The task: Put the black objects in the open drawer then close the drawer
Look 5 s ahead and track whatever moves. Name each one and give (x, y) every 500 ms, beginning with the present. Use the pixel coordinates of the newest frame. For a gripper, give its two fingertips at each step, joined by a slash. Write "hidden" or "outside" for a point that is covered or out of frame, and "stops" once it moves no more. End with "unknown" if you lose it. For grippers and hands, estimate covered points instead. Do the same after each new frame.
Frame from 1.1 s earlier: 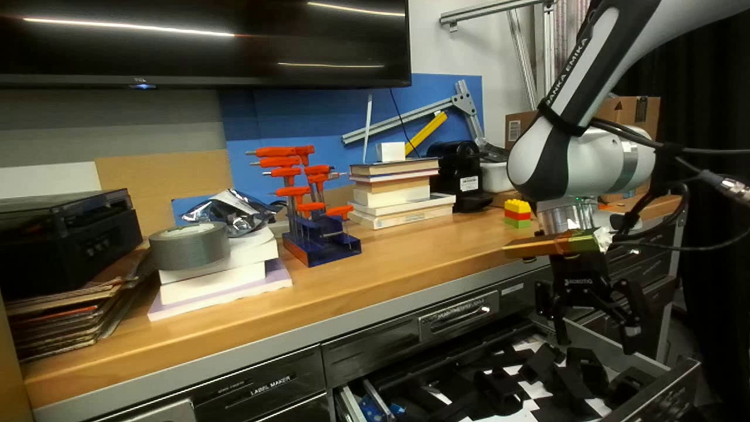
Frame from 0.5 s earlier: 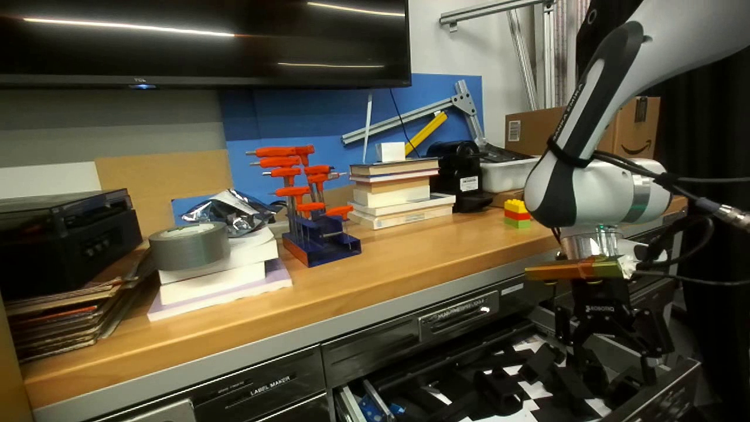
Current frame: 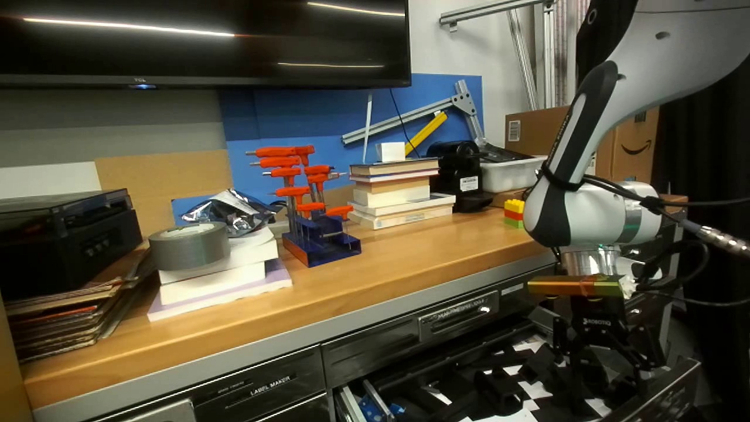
black metal drawer: (516, 384) (518, 386) (520, 386) (522, 387) (522, 387) (501, 383) (468, 379) (458, 376) stops
gripper: (643, 396)/(582, 382) (650, 397)/(588, 383) (652, 390)/(589, 374) (684, 406)/(617, 393) (689, 417)/(621, 403) (628, 405)/(572, 378) (552, 370)/(513, 340) (549, 352)/(509, 322) (596, 374)/(543, 344) (652, 412)/(580, 393) (630, 379)/(563, 378)

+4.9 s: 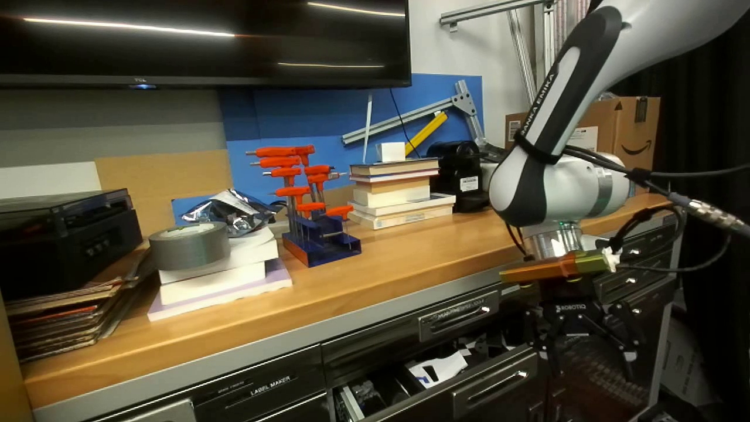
black metal drawer: (457, 376) (457, 376) (454, 375) (448, 368) stops
gripper: (629, 381)/(562, 378) (650, 378)/(583, 390) (617, 382)/(558, 389) (563, 390)/(512, 376) (536, 401)/(491, 378) (549, 376)/(502, 356) (587, 327)/(532, 324) (591, 267)/(541, 279) (597, 219)/(559, 235) (604, 194)/(570, 207) (624, 194)/(589, 204)

